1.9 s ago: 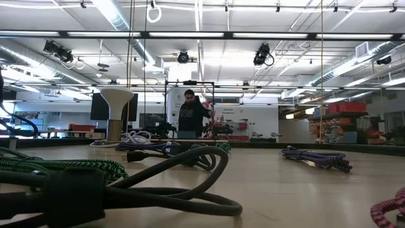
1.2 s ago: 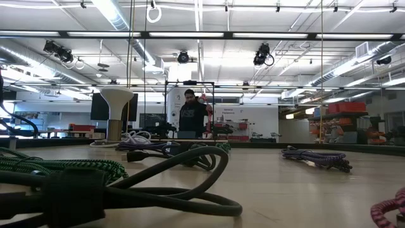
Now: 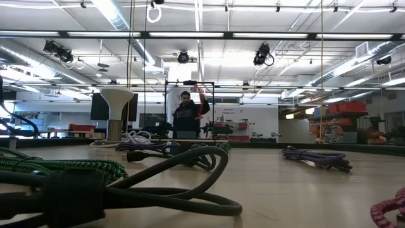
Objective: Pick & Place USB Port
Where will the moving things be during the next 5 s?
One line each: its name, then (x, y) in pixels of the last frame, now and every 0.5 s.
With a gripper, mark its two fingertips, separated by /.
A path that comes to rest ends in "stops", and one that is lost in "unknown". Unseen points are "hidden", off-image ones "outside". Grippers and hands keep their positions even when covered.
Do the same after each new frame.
robot's left gripper: outside outside outside outside outside outside outside outside (81, 90)/(75, 90) (133, 98)/(126, 103) (147, 118)/(139, 123)
robot's right gripper: outside outside outside/(240, 1) outside/(241, 2) outside/(241, 3) outside/(241, 3) outside/(241, 3) outside/(241, 3) outside/(239, 1) (237, 5)/(242, 12) (234, 14)/(238, 18)

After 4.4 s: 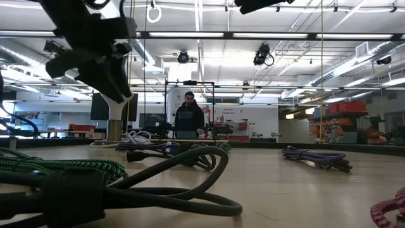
purple braided cable: (145, 147) (145, 147) (145, 147) (141, 147) (155, 116) (152, 42) (157, 7) (165, 4) (170, 5) hidden hidden
robot's left gripper: (129, 95)/(122, 100) (143, 113)/(135, 118) (141, 139)/(131, 144) (138, 152)/(132, 154) (154, 116)/(154, 116) (163, 16)/(162, 15) outside outside outside outside outside
robot's right gripper: (237, 5)/(242, 12) (235, 11)/(239, 16) (232, 24)/(236, 26) (230, 26)/(235, 29) (228, 29)/(233, 33) outside/(214, 10) outside outside outside outside outside

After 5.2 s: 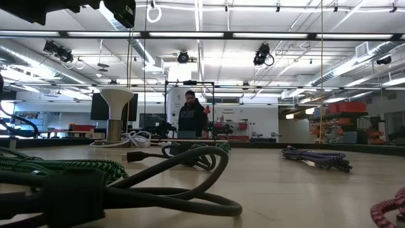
robot's right gripper: outside outside outside outside outside outside outside outside (393, 77)/(397, 83) (310, 103)/(318, 105) (295, 144)/(311, 140)

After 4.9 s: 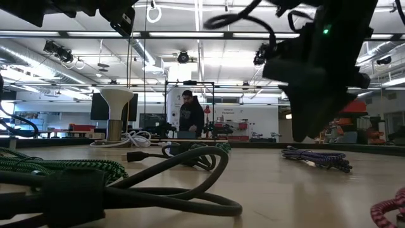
purple braided cable: (316, 158) (318, 159) (318, 158) (346, 106) hidden hidden hidden hidden hidden hidden hidden
robot's right gripper: (297, 139)/(311, 136) (297, 164)/(316, 157) (309, 169)/(310, 168) (331, 120)/(331, 120) outside outside stops

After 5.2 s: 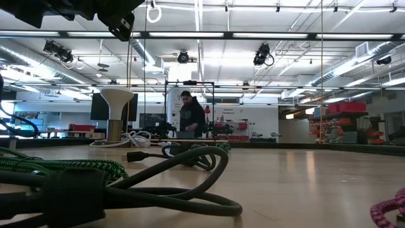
green braided cable: (211, 148) (211, 148) (211, 148) (211, 148) (211, 148) (211, 148) (211, 148) (212, 148) (215, 149) (240, 128) (304, 49)
robot's left gripper: outside outside outside outside outside outside outside outside outside (142, 2)/outside (141, 4)/outside
robot's right gripper: outside outside (291, 75)/(300, 79) (228, 89)/(236, 96) (221, 115)/(233, 124) (219, 137)/(232, 145) (215, 139)/(228, 148) (221, 145)/(230, 150) (225, 157)/(225, 157) (244, 133)/(245, 133) (298, 52)/(298, 52)

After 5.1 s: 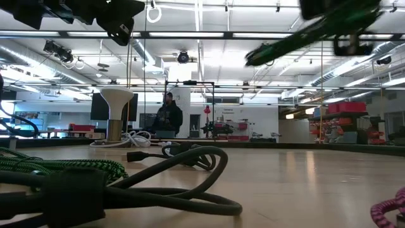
robot's left gripper: (141, 4)/outside (141, 5)/outside (141, 5)/outside (141, 5)/outside (142, 6)/outside (142, 6)/outside (142, 6)/outside (142, 6)/outside (143, 6)/outside (162, 65)/(166, 58) (176, 106)/(181, 101)
robot's right gripper: (324, 34)/(324, 34) outside outside outside outside outside outside outside outside (279, 72)/(285, 69) (259, 71)/(265, 67)

